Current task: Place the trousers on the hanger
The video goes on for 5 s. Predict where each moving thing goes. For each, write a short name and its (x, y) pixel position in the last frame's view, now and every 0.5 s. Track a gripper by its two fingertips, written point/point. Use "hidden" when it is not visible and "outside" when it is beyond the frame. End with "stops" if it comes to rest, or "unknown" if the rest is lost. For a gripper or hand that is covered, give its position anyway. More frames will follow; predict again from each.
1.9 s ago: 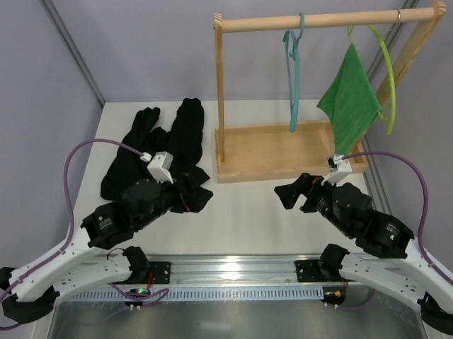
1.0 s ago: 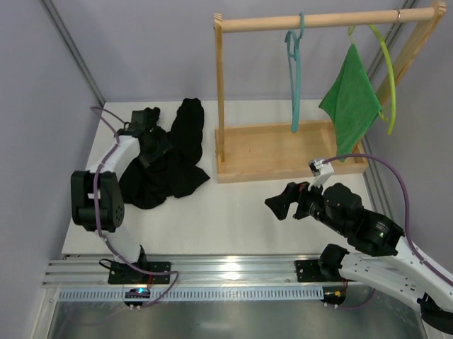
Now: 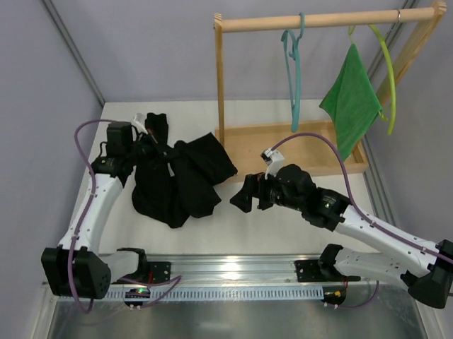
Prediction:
black trousers: (178, 177) (183, 183) (186, 186) (187, 186) (191, 187) (206, 199) (209, 204) (210, 205) (221, 210) (222, 210) (217, 210)
robot's left gripper: (181, 153)/(181, 153) (186, 176)/(188, 175) (160, 161)/(176, 148) (150, 168)/(164, 159) (160, 129)/(160, 128) (240, 229)/(241, 229) (224, 182)/(243, 185) (181, 186)/(201, 182) (189, 182)/(209, 180) (202, 181)/(204, 181) (184, 172)/(184, 172)
robot's right gripper: (231, 200)/(250, 194) (220, 201)/(238, 195) (216, 210)/(228, 205) (239, 209)/(253, 205) (251, 208)/(266, 204) (256, 205)/(274, 202) (247, 207)/(266, 205) (257, 216)/(257, 216) (293, 215)/(296, 216) (270, 206)/(283, 206) (214, 180)/(230, 176)

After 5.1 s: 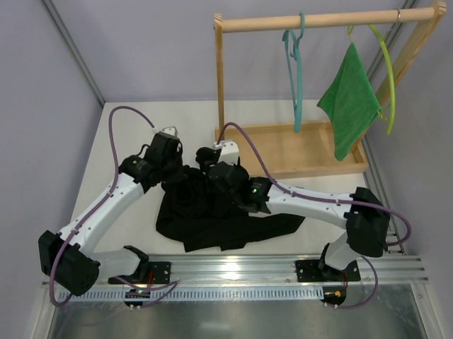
black trousers: (217, 210) (213, 210) (210, 209) (210, 209) (210, 209) (210, 209) (210, 209) (207, 208) (202, 207) stops
robot's left gripper: (183, 174)/(183, 174) (163, 172)/(164, 172) (134, 174)/(144, 165) (149, 189)/(165, 174) (149, 200)/(163, 184) (146, 192)/(160, 174) (153, 201)/(165, 183) (146, 185)/(147, 184) (138, 159)/(138, 159) (139, 158)/(139, 157) (114, 153)/(114, 153)
robot's right gripper: (209, 177)/(225, 173) (242, 179)/(242, 179) (296, 206)/(296, 206) (289, 209)/(289, 209) (288, 210)/(288, 210) (288, 210)/(288, 210) (289, 211)/(289, 211) (281, 206)/(294, 207) (239, 190)/(252, 183) (238, 205)/(249, 197) (297, 185)/(297, 185)

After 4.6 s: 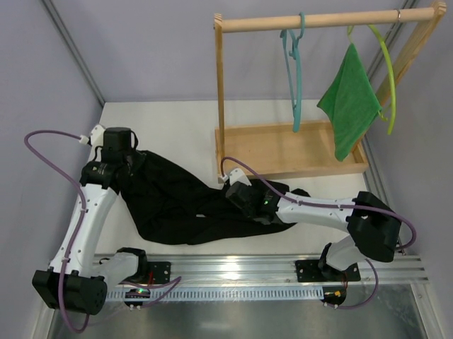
black trousers: (198, 205) (201, 204) (204, 204) (207, 203) (204, 205) (202, 206) (201, 207) (200, 208) (197, 214) stops
robot's left gripper: (138, 158)/(138, 158) (104, 155)/(105, 155) (94, 161)/(94, 161) (105, 175)/(105, 175) (95, 192)/(106, 171) (136, 167)/(144, 156) (122, 205)/(132, 191) (110, 192)/(123, 172) (109, 202)/(119, 182) (118, 197)/(124, 179) (114, 181)/(120, 161)
robot's right gripper: (248, 202)/(249, 202) (322, 184)/(322, 184) (370, 189)/(370, 189) (351, 187)/(351, 187) (334, 182)/(348, 191) (259, 179)/(274, 177) (231, 188)/(245, 184) (188, 180)/(200, 174) (187, 216)/(198, 208) stops

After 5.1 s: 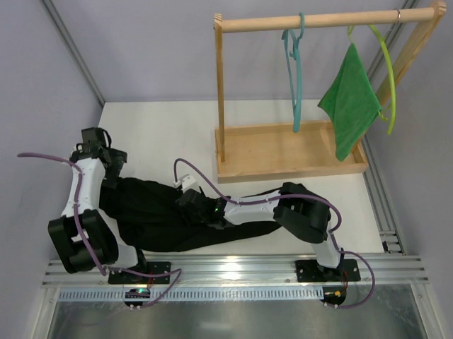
black trousers: (197, 214) (197, 214) (195, 207) (194, 202) (193, 202) (193, 201) (193, 201) (192, 200) (185, 194) stops
teal plastic hanger: (294, 72) (294, 72) (294, 72) (293, 72) (292, 72) (291, 71) (288, 69) (285, 70) (293, 72) (297, 70) (298, 67)
robot's left gripper: (118, 182)/(124, 163) (121, 188)/(126, 175) (129, 176)/(129, 176) (131, 154)/(131, 153) (117, 156)/(117, 156) (115, 151)/(115, 151) (115, 150)/(115, 150) (114, 151)/(114, 150) (103, 151)/(103, 151) stops
robot's right gripper: (186, 215)/(197, 208) (187, 215)/(198, 208) (210, 207)/(225, 199) (273, 187)/(292, 190) (270, 213)/(286, 216) (293, 194)/(309, 202) (300, 199)/(312, 208) (308, 191)/(308, 191) (317, 182)/(319, 183) (301, 184)/(317, 193) (300, 190)/(313, 204)

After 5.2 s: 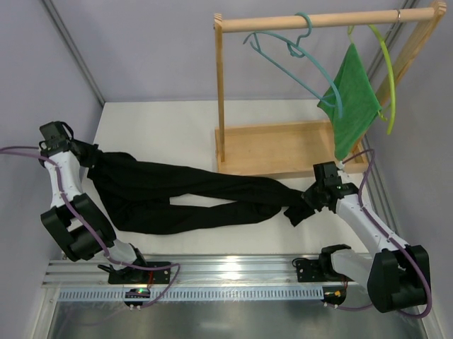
black trousers: (184, 194) (184, 192) (188, 196) (188, 196) (189, 196) (190, 196) (194, 196) (197, 198) stops
teal plastic hanger: (298, 66) (285, 72) (287, 71) (294, 69) stops
robot's left gripper: (104, 155)/(104, 155) (105, 157)/(105, 157) (104, 158)/(104, 158) (105, 158)/(105, 157) (105, 158)/(105, 158) (107, 160)/(107, 160) (105, 162)/(105, 162) stops
robot's right gripper: (304, 200)/(304, 201) (302, 168)/(306, 169) (303, 187)/(323, 199) (303, 187)/(311, 192) (306, 155)/(317, 160) (307, 201)/(307, 201) (316, 187)/(324, 191) (320, 181)/(335, 195) (326, 182)/(335, 195) (322, 185)/(326, 196) (330, 190)/(330, 190)

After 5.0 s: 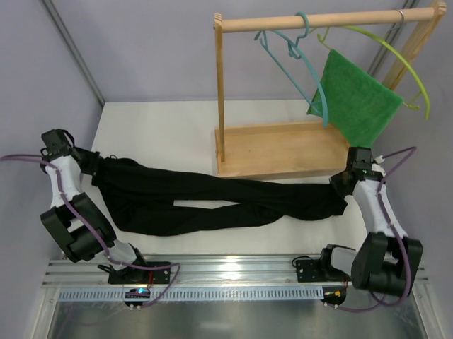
black trousers: (200, 198) (205, 188) (207, 191) (208, 192) (197, 199) (192, 202) (191, 202) (191, 202) (191, 202) (196, 200) (203, 194)
lime green hanger: (381, 62) (380, 64) (379, 66) (379, 68) (379, 69) (378, 70) (377, 71) stops
robot's left gripper: (106, 163)/(106, 163) (102, 158)/(102, 157) (100, 156)/(100, 156) (97, 159)/(97, 158) (97, 164)/(97, 164) (96, 164)/(96, 163) (95, 162)/(95, 161) (94, 162)/(94, 161) (95, 164)/(95, 164) (93, 163)/(93, 163) (95, 158)/(95, 157)
robot's right gripper: (334, 187)/(334, 187) (369, 175)/(369, 175) (388, 183)/(388, 183) (383, 167)/(383, 167) (345, 184)/(345, 184) (332, 192)/(337, 198) (327, 181)/(332, 188) (330, 191)/(336, 201) (335, 194)/(339, 205) (355, 192)/(355, 192) (389, 180)/(389, 180)

